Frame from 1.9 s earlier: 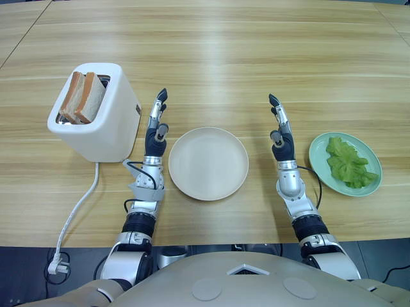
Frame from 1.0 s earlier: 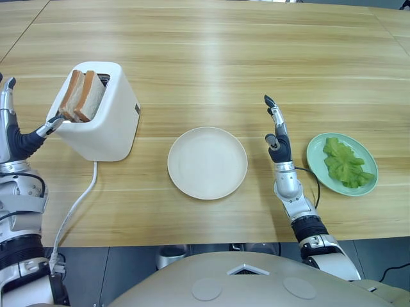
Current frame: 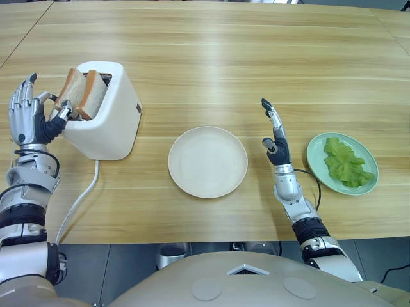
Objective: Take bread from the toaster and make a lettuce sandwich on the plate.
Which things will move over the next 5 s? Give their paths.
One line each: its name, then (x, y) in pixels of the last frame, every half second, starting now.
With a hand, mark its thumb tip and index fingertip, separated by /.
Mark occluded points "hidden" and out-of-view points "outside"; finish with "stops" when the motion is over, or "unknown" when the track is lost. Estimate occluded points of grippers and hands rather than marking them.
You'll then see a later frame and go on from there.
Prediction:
white bread slice: (72, 95) (79, 91) (112, 96) (186, 120) (206, 140) (211, 159) (212, 163) stops
green lettuce leaf: (348, 163) (348, 163) (348, 163) (348, 163) (348, 163) (348, 163) (348, 163) (353, 164) (268, 154) (219, 158) (213, 161)
mint green plate: (345, 164) (345, 164) (345, 164) (345, 164) (345, 164) (345, 164) (345, 164) (351, 166) (352, 168) (350, 167) (348, 166)
left robot hand: (67, 102)/(56, 98) (78, 95)/(69, 90) (102, 84)/(94, 79) (169, 101)/(165, 94) (190, 126)/(183, 119) (201, 152)/(189, 147) (197, 161)/(181, 126) (189, 159)/(168, 112) (172, 150)/(142, 98) (152, 137)/(111, 83) (128, 128)/(85, 84)
right robot hand: (265, 141)/(266, 113) (267, 140)/(268, 113) (278, 130)/(282, 102) (293, 121)/(301, 92) (318, 136)/(334, 110) (344, 157)/(371, 134) (336, 161)/(356, 144) (344, 159)/(353, 147) (262, 152)/(264, 138) (213, 158)/(210, 144) (205, 168)/(202, 145)

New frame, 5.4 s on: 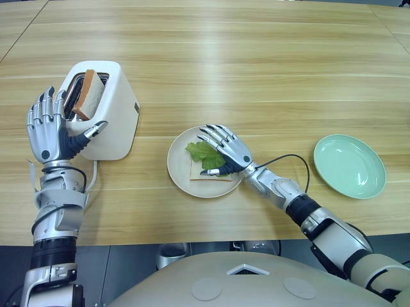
white bread slice: (212, 163) (212, 163) (212, 163) (212, 163) (212, 163) (212, 163) (212, 163) (212, 163) (212, 163) (212, 163) (210, 138)
white bread slice: (90, 97) (87, 96) (86, 91) (134, 74) (198, 128) (215, 152) (212, 153) (209, 155) (210, 156) (210, 156) (212, 132)
green lettuce leaf: (213, 157) (213, 157) (213, 157) (213, 157) (213, 157) (213, 157) (212, 155) (208, 153) (207, 153) (207, 153) (212, 130)
beige plate: (208, 162) (208, 162) (208, 162) (208, 162) (208, 162) (208, 162) (208, 162) (208, 162) (208, 162) (208, 162) (210, 135)
left robot hand: (106, 123)/(65, 91) (91, 110)/(69, 96) (83, 96)/(68, 88) (120, 74)/(107, 63) (184, 118)/(178, 107) (205, 138)/(200, 129) (203, 140)/(199, 132) (200, 146)/(194, 136) (189, 174)/(188, 160) (191, 212)/(194, 199) (197, 185)/(200, 174)
right robot hand: (201, 173)/(198, 136) (206, 182)/(203, 137) (221, 169)/(226, 119) (234, 159)/(244, 108) (229, 181)/(230, 126) (222, 205)/(212, 154) (218, 212)/(205, 167) (216, 209)/(203, 169) (231, 178)/(227, 159) (242, 203)/(237, 191) (229, 182)/(225, 171)

